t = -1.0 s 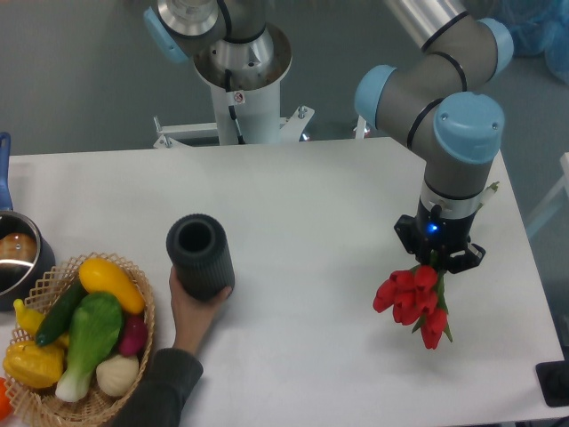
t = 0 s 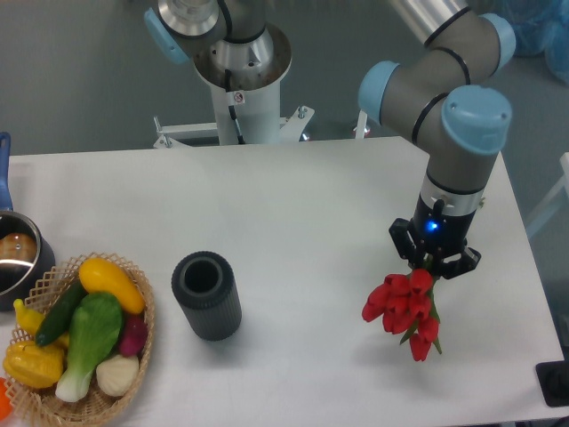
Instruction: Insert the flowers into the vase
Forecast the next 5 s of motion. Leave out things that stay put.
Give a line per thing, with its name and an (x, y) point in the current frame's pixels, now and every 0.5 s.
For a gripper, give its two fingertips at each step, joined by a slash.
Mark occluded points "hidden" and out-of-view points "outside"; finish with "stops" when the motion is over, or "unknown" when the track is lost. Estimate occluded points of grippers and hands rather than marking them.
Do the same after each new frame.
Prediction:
red tulip bouquet: (412, 301) (415, 292) (380, 270) (349, 248) (308, 217) (237, 193) (202, 190) (196, 208) (195, 229) (199, 252) (196, 264)
gripper: (421, 281)/(421, 281) (422, 279)/(422, 279) (392, 255)/(392, 255) (363, 248)/(363, 248) (332, 215)/(332, 215) (246, 206)/(246, 206) (205, 194)/(205, 194) (205, 212)/(205, 212) (204, 230)/(204, 230) (209, 250)/(209, 250) (208, 264)/(208, 264)

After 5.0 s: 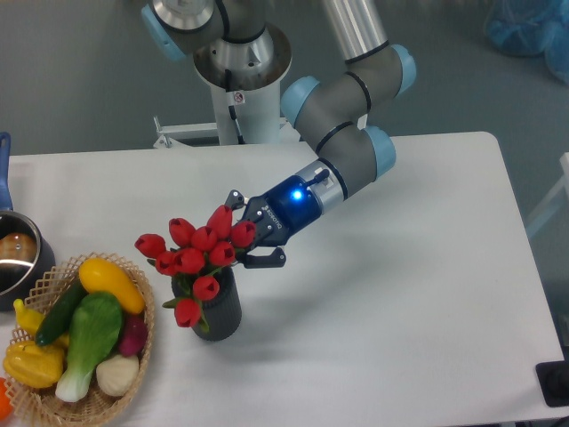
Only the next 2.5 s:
gripper: (208, 264)/(208, 264) (222, 278)/(207, 258) (248, 289)/(213, 244) (272, 297)/(236, 254) (383, 280)/(337, 247) (500, 245)/(449, 224)

